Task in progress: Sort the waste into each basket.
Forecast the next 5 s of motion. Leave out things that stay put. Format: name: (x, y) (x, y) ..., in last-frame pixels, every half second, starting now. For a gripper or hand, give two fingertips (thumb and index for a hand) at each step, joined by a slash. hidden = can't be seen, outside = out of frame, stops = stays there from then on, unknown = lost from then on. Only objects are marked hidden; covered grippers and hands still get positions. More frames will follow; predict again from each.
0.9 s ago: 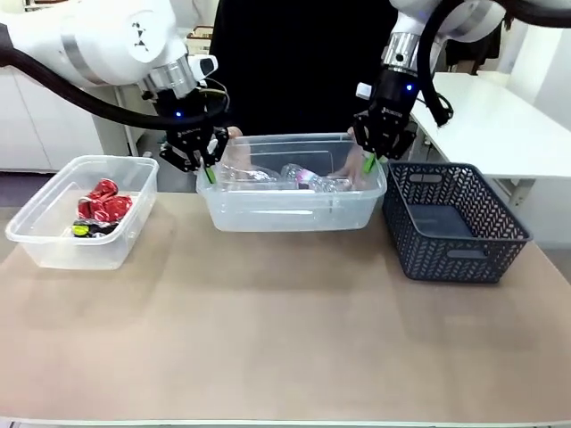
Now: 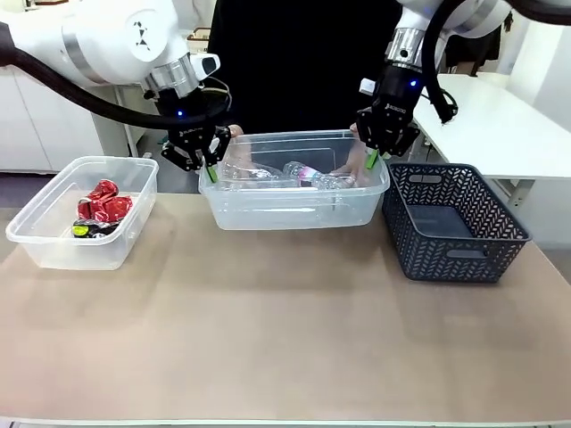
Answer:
clear plastic bin with bottles: (294, 180) (296, 181) (294, 184) (296, 186) (295, 187) (294, 187) (286, 176) (242, 186) (209, 201) (198, 210) (189, 218)
plastic bottle with pink label: (317, 178) (319, 178) (317, 181) (317, 183) (316, 184) (315, 185) (312, 177) (251, 198) (209, 220) (206, 230) (203, 237)
clear unlabeled plastic bottle: (256, 176) (259, 174) (260, 177) (263, 179) (262, 180) (261, 181) (260, 165) (243, 172) (228, 185) (222, 193) (217, 199)
clear unlabeled plastic bottle: (264, 188) (266, 187) (265, 191) (267, 193) (266, 194) (264, 195) (260, 181) (224, 183) (196, 193) (187, 202) (179, 210)
hand on the left: (230, 134)/(230, 164) (235, 133)/(233, 163) (235, 136)/(234, 167) (237, 138)/(236, 169) (236, 139)/(235, 169) (236, 140)/(234, 169) (216, 139)/(213, 159) (219, 143)/(207, 154) outside outside outside
hand on the right: (359, 131)/(356, 176) (361, 132)/(356, 177) (362, 136)/(353, 181) (361, 138)/(351, 184) (361, 139)/(349, 186) (360, 141)/(348, 188) (363, 140)/(353, 179) (305, 156)/(306, 185) (285, 167)/(290, 187) (318, 166)/(319, 179) (344, 166)/(342, 172)
robot's left gripper: (214, 180)/(212, 181) (233, 170)/(198, 179) (229, 135)/(192, 146) (229, 161)/(186, 169) (231, 150)/(188, 159) (231, 153)/(187, 161) (198, 201)/(152, 205) (182, 224)/(136, 223) (167, 177)/(145, 195) (75, 88)/(99, 143) (94, 103)/(106, 151)
robot's right gripper: (372, 171)/(370, 170) (378, 160)/(365, 155) (393, 132)/(363, 121) (399, 144)/(363, 134) (399, 136)/(362, 127) (408, 141)/(371, 132) (480, 186)/(445, 176) (499, 210)/(463, 201) (497, 188)/(486, 153) (541, 152)/(569, 86) (540, 160)/(563, 96)

